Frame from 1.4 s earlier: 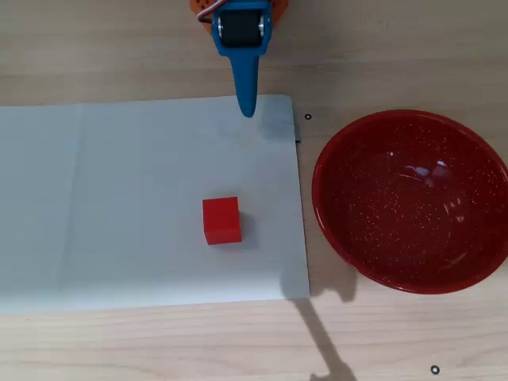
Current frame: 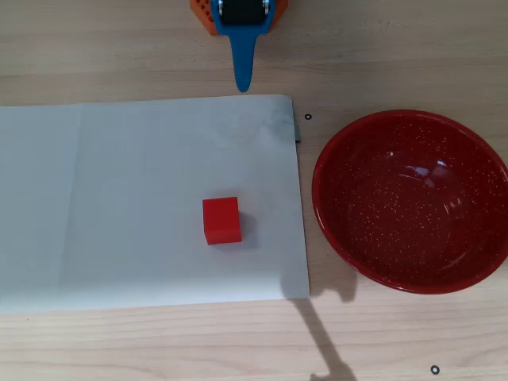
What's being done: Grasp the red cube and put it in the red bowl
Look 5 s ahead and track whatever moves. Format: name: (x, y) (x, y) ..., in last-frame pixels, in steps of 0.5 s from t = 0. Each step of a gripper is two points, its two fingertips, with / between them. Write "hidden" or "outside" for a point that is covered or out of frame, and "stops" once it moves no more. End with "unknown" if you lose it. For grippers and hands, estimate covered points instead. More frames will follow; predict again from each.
blue gripper: (243, 90)/(243, 87) (225, 101)/(227, 98) (212, 171)/(214, 164) (218, 242)/(216, 193) (231, 267)/(225, 196) (245, 292)/(233, 199) (247, 306)/(235, 207) (237, 298)/(226, 210) (231, 291)/(223, 210) (225, 284)/(220, 210) (221, 242)/(219, 206)

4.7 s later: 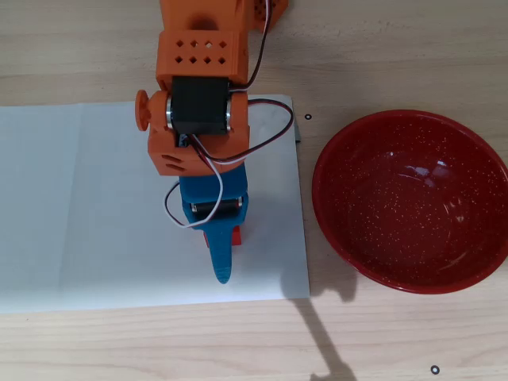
red cube: (221, 223) (222, 209) (220, 191) (278, 132) (394, 114) (426, 204) (421, 217) stops
blue gripper: (223, 282)/(218, 210) (221, 236)/(218, 200) (218, 221)/(216, 183) (282, 165)/(268, 123) (404, 147)/(376, 107) (462, 182)/(404, 138) (403, 151)/(385, 139) (298, 94)/(296, 90) (264, 109)/(263, 104) (251, 120)/(251, 116) (245, 120)/(246, 115)

